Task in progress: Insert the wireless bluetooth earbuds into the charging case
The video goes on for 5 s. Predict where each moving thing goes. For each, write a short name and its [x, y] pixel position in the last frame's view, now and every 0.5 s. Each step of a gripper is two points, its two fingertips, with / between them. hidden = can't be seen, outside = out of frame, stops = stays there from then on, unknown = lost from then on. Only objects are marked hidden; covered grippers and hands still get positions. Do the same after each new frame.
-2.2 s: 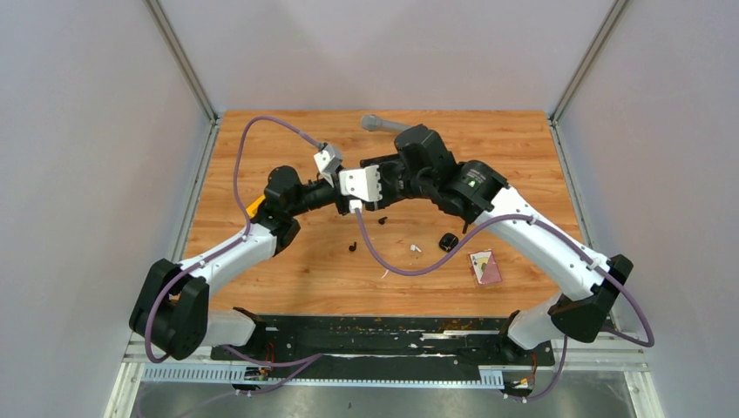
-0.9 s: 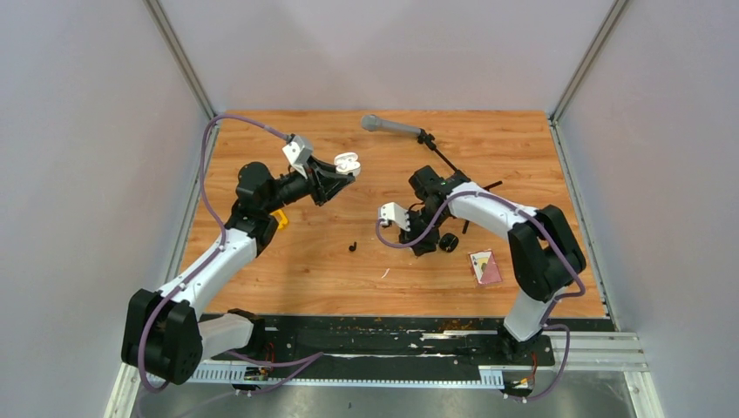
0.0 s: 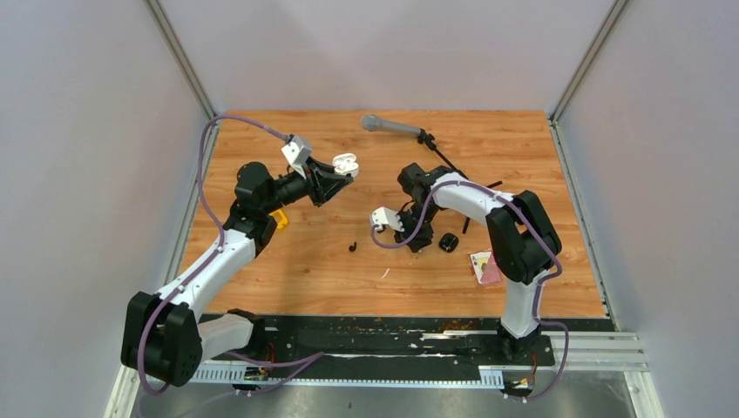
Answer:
white charging case: [345, 165] [345, 165] [345, 165] [347, 166] [350, 167] [358, 169] [365, 171] [363, 171] [336, 156] [316, 148] [308, 148]
white earbud: hidden hidden hidden hidden hidden hidden hidden [330, 223] [323, 211] [319, 204] [319, 204]
black earbud: [352, 246] [352, 246] [352, 246] [352, 246] [352, 246] [352, 246] [354, 246] [362, 248] [367, 248] stops
robot's left gripper: [348, 172]/[352, 177] [348, 172]/[352, 177] [348, 173]/[352, 177] [348, 173]/[352, 177] [352, 175]/[356, 180] [363, 174]/[366, 179] [368, 180]/[371, 185] [368, 179]/[370, 185] [346, 164]/[349, 169] [301, 151]/[308, 155] [300, 154]/[306, 158]
robot's right gripper: [413, 252]/[411, 244] [412, 252]/[410, 246] [414, 254]/[411, 248] [414, 251]/[412, 247] [410, 212]/[410, 206] [383, 170]/[384, 165] [373, 168]/[374, 163] [375, 168]/[375, 166] [392, 165]/[394, 160] [351, 197]/[351, 194] [323, 187]/[325, 183]

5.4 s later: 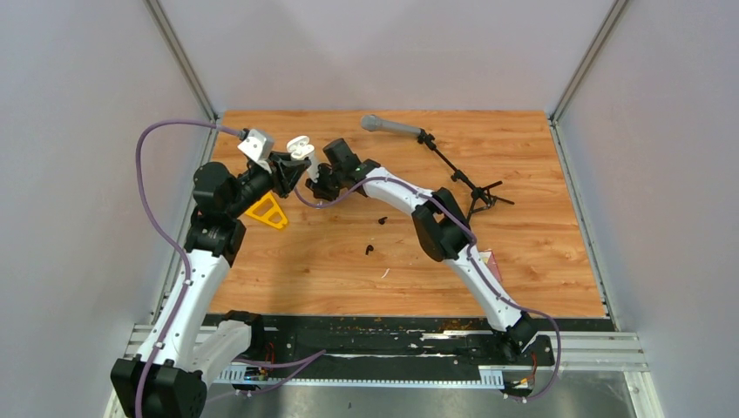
white charging case: [300, 148] [301, 149] [302, 150] [303, 150] [303, 151] [303, 151] [304, 151] [306, 150] [319, 148] [342, 157] [347, 163]
robot's left gripper: [303, 156]/[309, 160] [305, 156]/[311, 160] [306, 158]/[312, 162] [307, 159]/[313, 163] [307, 160]/[313, 164] [307, 160]/[313, 164] [308, 160]/[313, 164] [308, 158]/[313, 162] [314, 144]/[319, 148] [351, 169]/[354, 174] [355, 175]/[357, 181]
robot's right gripper: [317, 197]/[319, 192] [325, 211]/[326, 207] [322, 215]/[324, 209] [329, 210]/[330, 202] [326, 207]/[327, 200] [318, 211]/[319, 203] [316, 209]/[317, 205] [328, 213]/[329, 209] [365, 193]/[365, 187] [365, 169]/[364, 162] [366, 160]/[365, 154]

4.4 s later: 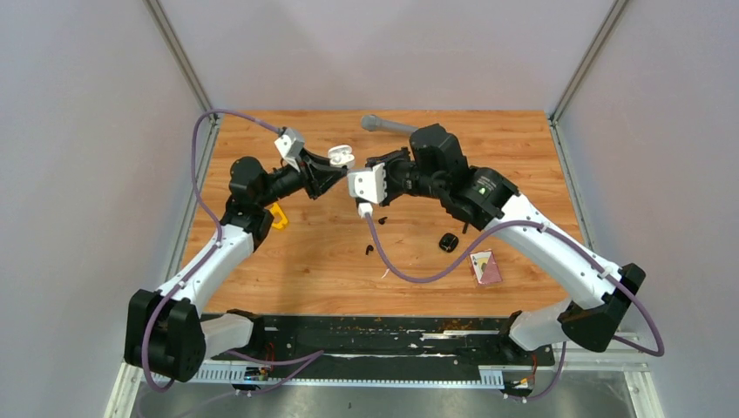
white charging case: [341, 156] [345, 162] [350, 168] stops
robot's left gripper: [345, 164]/[348, 169] [354, 174]/[357, 179] stops

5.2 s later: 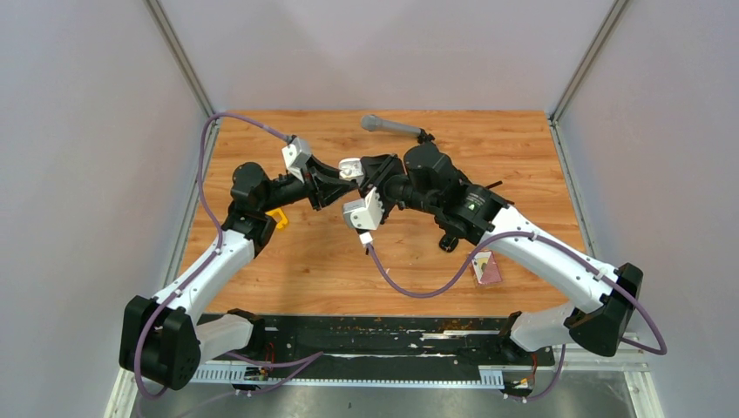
white charging case: [351, 169] [352, 169] [354, 169] [356, 190] [356, 203] [353, 206] [353, 206] [353, 206] [354, 205] [354, 204] hidden
robot's left gripper: [356, 177]/[358, 183] [356, 178]/[359, 184] [356, 176]/[358, 182] [358, 201]/[360, 208] [359, 209]/[359, 216] stops
robot's right gripper: [363, 168]/[361, 162] [366, 175]/[362, 167] [370, 178]/[361, 159] [390, 208]/[385, 197] [386, 216]/[379, 204] [376, 209]/[368, 197] [372, 206]/[365, 195] [374, 208]/[366, 195] [373, 211]/[368, 203] [371, 213]/[367, 207] [368, 208]/[365, 203]

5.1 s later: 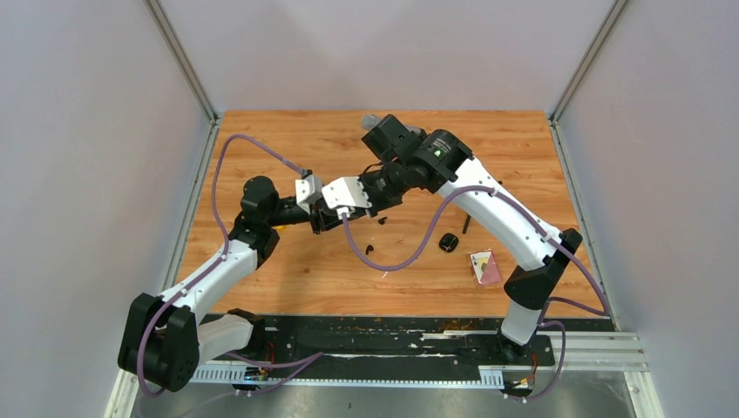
white charging case: hidden [358, 204] [357, 201] [355, 194] [358, 193] [346, 205] [338, 214] [335, 217] stops
robot's left gripper: [359, 208]/[360, 215] [359, 207]/[360, 214] [359, 206]/[360, 214] [360, 201]/[362, 208] [362, 193]/[364, 199] [341, 210]/[345, 211] [335, 222]/[341, 221] [326, 224]/[335, 221] [312, 205]/[324, 206] [307, 191]/[320, 193] [306, 193]/[319, 196]
robot's right gripper: [367, 207]/[365, 202] [357, 201]/[355, 189] [372, 199]/[370, 178] [372, 215]/[367, 188] [374, 212]/[372, 184] [427, 200]/[437, 177] [442, 216]/[455, 194] [453, 227]/[464, 209] [448, 241]/[472, 235] [441, 236]/[464, 237] [437, 241]/[454, 241]

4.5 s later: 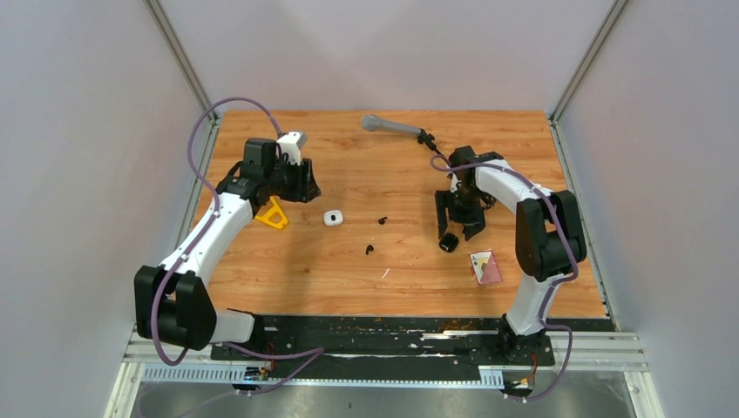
black charging case: [448, 241] [448, 242] [411, 232] [407, 230] [407, 230] [407, 230] [409, 228] [410, 227] [411, 228] [412, 229] hidden
robot's left gripper: [307, 190]/[320, 192] [306, 193]/[319, 196] [305, 194]/[318, 196] [307, 194]/[320, 197] [307, 192]/[320, 194] [303, 191]/[316, 193] [306, 190]/[319, 192] [307, 192]/[319, 194] [308, 192]/[320, 194] [311, 190]/[323, 193] [355, 171]/[363, 178]
robot's right gripper: [441, 237]/[465, 239] [439, 241]/[457, 241] [404, 230]/[415, 225] [406, 230]/[418, 217] [402, 228]/[419, 222] [397, 231]/[415, 226] [404, 234]/[421, 225] [402, 235]/[416, 223] [405, 234]/[416, 224] [410, 235]/[417, 225] [389, 182]/[393, 164]

